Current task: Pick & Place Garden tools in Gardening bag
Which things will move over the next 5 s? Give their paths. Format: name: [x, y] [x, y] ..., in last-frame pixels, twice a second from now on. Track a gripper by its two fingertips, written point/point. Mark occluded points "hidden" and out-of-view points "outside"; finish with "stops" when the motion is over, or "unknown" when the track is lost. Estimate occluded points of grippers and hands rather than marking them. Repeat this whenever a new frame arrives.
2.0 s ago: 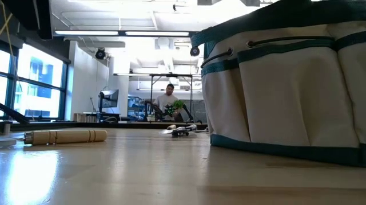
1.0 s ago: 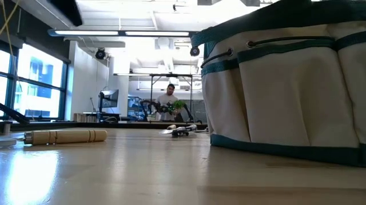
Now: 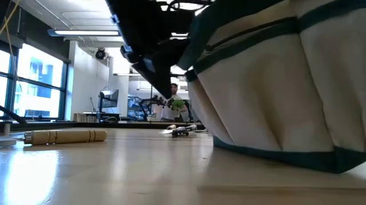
beige and green gardening bag: [283, 77] [274, 77] [254, 77] stops
left gripper: [170, 97]/[168, 98] [178, 94]/[174, 95] [162, 71]/[158, 72] [127, 67]/[123, 68] [76, 57]/[70, 59] [35, 16]/[15, 39] outside outside outside outside [97, 9]/[93, 10]
right gripper: outside outside [317, 77]/[320, 80] [315, 58]/[318, 61] outside outside outside outside outside outside outside

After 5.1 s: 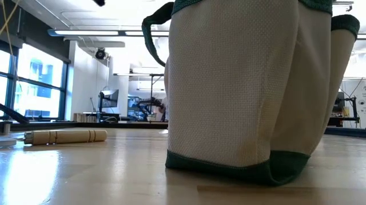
left gripper: [104, 5]/[101, 6] [120, 30]/[117, 31] [114, 38]/[110, 40] [116, 38]/[112, 39] [118, 37]/[114, 39] [120, 37]/[116, 38] [118, 42]/[114, 43] [115, 47]/[111, 48] [110, 60]/[106, 61] [114, 59]/[110, 60] [118, 58]/[113, 59]

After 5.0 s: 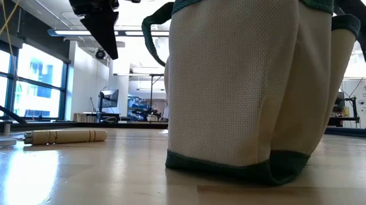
left gripper: [118, 58]/[113, 59] [119, 58]/[114, 59] [120, 57]/[116, 58] [120, 52]/[115, 53] [120, 40]/[115, 42] outside outside outside outside outside outside

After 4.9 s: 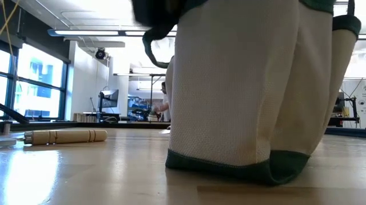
beige and green gardening bag: [257, 77] [250, 78] [244, 79] [229, 81] [222, 83] [222, 83] [222, 83] [222, 83] [224, 83] [222, 84] [216, 89]
left gripper: outside outside [247, 40]/[237, 51] [180, 84]/[170, 90] [132, 108]/[125, 111] outside outside [184, 74]/[174, 80] [203, 63]/[194, 71] [182, 84]/[173, 90] [150, 99]/[145, 102]

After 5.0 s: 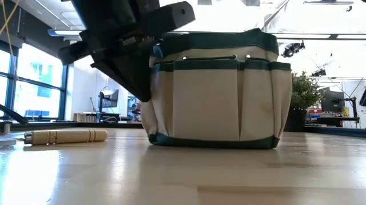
pruning shears with wrist strap: hidden [345, 5] hidden hidden hidden [272, 26] [271, 35] [270, 46] [269, 58] [267, 61] [264, 62]
left gripper: [150, 99]/[145, 102] [140, 30]/[133, 34] outside outside outside outside outside outside outside outside outside
right gripper: outside outside outside outside outside [273, 19]/[277, 27] [273, 28]/[277, 36] [272, 38]/[276, 46] [271, 48]/[275, 56] [267, 48]/[271, 56] [262, 45]/[267, 53]

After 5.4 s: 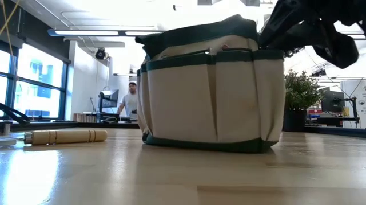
beige and green gardening bag: [212, 88] [208, 85] [203, 84] [196, 84] [187, 85] [181, 84] stops
pruning shears with wrist strap: [262, 63] [260, 62] [253, 59] [244, 57] [235, 56] [229, 53] stops
right gripper: [259, 43]/[263, 50] [257, 37]/[263, 46] [247, 28]/[261, 41] [236, 19]/[250, 39] [227, 19]/[240, 37] [221, 17]/[240, 34] [219, 9]/[242, 34] [220, 1]/[236, 27] outside outside outside

